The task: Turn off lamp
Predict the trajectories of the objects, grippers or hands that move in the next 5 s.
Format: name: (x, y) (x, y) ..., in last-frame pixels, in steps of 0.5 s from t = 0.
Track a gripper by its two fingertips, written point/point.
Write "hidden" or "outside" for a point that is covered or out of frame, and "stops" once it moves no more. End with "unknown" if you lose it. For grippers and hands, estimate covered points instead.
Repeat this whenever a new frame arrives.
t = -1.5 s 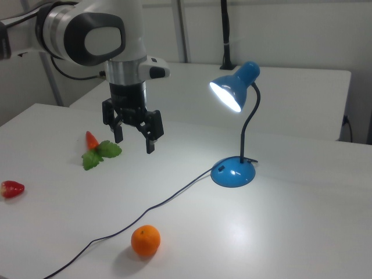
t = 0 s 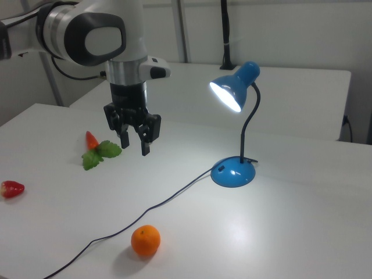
gripper: (147, 153)/(127, 147) (146, 154)/(140, 152) (166, 151)/(162, 149) (178, 148)/(174, 146) (188, 148)/(185, 146) (205, 151)/(203, 150) (210, 155)/(209, 155) (216, 159)/(216, 159) (219, 161)/(219, 161) stops

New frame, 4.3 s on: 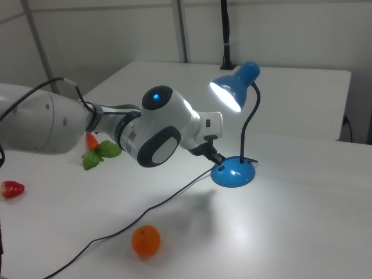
gripper: (220, 163)/(220, 163) (220, 164)/(219, 164) (217, 165)/(217, 164) (219, 166)/(219, 166) (221, 166)/(221, 166) (222, 166)/(221, 166) (222, 167)/(221, 167) (222, 168)/(222, 168) (223, 169)/(223, 169) (203, 164)/(203, 164) (173, 164)/(171, 163)

